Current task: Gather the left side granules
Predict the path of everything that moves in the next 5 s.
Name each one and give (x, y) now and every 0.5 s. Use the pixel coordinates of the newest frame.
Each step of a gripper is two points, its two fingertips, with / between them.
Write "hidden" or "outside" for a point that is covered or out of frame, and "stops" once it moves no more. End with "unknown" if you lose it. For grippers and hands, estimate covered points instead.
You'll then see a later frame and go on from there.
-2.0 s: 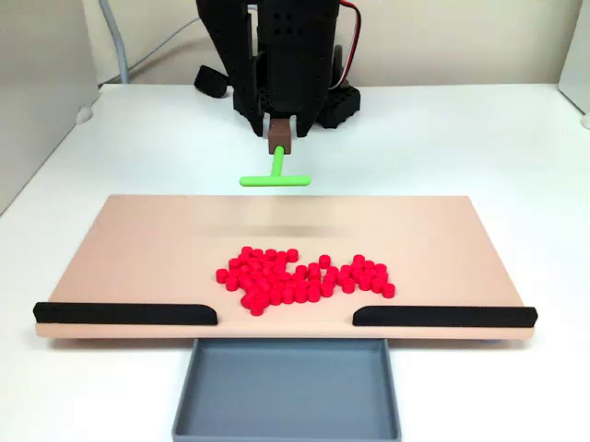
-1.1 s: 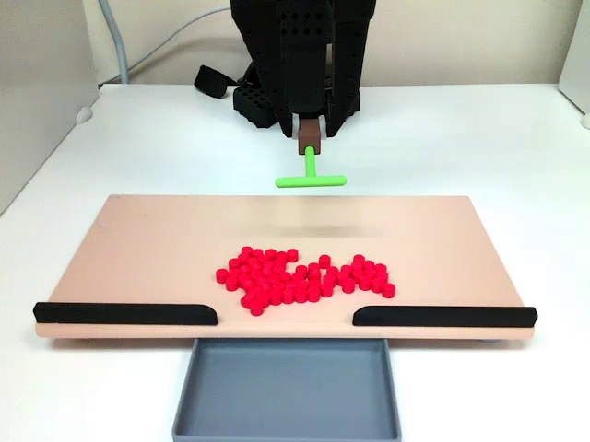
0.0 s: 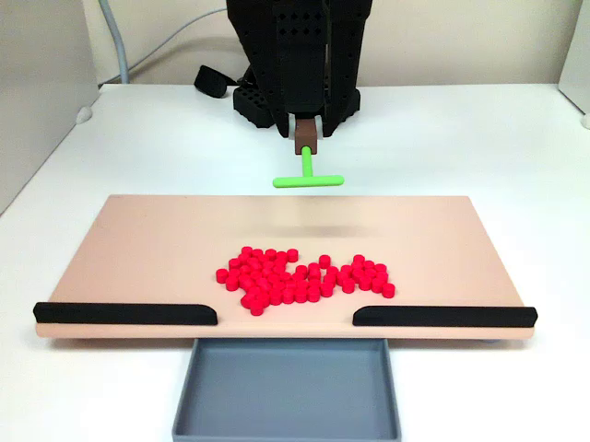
green T-shaped pusher with brown handle: (307, 157) (287, 161) (317, 169) (361, 168) (374, 169) (409, 180) (430, 184) (450, 205) (449, 227) (451, 244) (453, 254)
gripper: (293, 140)/(308, 139) (278, 143)/(293, 143) (312, 149)/(327, 150) (373, 146)/(387, 150) (392, 146)/(404, 152) (430, 158)/(440, 166) (457, 167)/(463, 175) (479, 188)/(485, 197) (485, 205)/(491, 215) (484, 234)/(490, 244) (483, 235)/(489, 245)

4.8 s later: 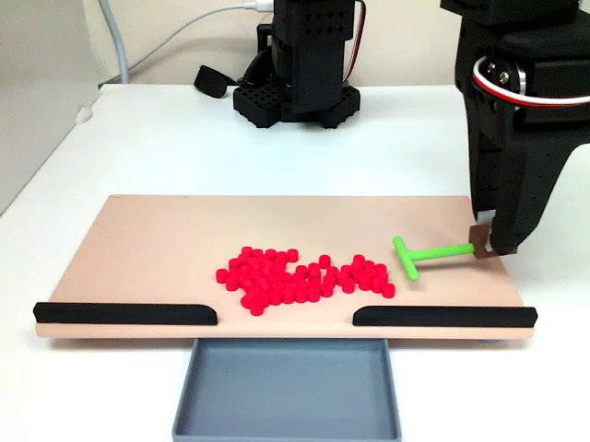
green T-shaped pusher with brown handle: (455, 250) (449, 260) (451, 267) (449, 269) (446, 271) (438, 273) (427, 276) (418, 277) (410, 277) (399, 276) (394, 277)
pile of red granules: (297, 277) (297, 277) (297, 277) (297, 277) (297, 277) (296, 278) (294, 278) (291, 279) (289, 279) (286, 279) (283, 279)
gripper: (487, 234)/(492, 244) (480, 243)/(485, 253) (483, 249)/(488, 260) (478, 257)/(483, 268) (477, 260)/(481, 271) (471, 261)/(475, 272) (457, 264)/(461, 275) (448, 266)/(451, 277) (439, 268)/(442, 279) (423, 270)/(425, 282) (415, 271)/(417, 283)

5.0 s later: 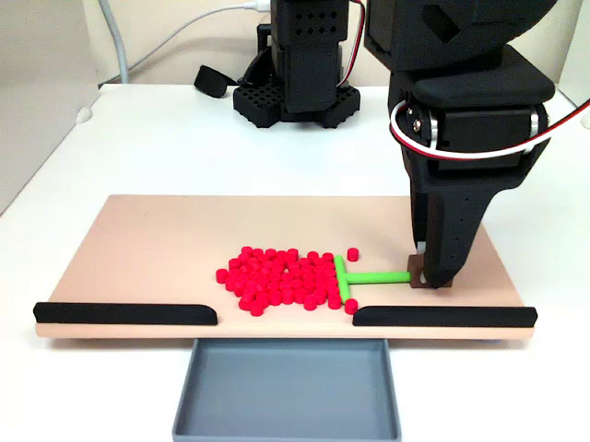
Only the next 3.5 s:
green T-shaped pusher with brown handle: (394, 277) (386, 246) (378, 215) (330, 175) (291, 160) stops
gripper: (415, 271)/(417, 283) (413, 259)/(416, 270) (413, 211)/(418, 220) (358, 152)/(370, 158) (281, 134)/(296, 135) (283, 141)/(299, 142) stops

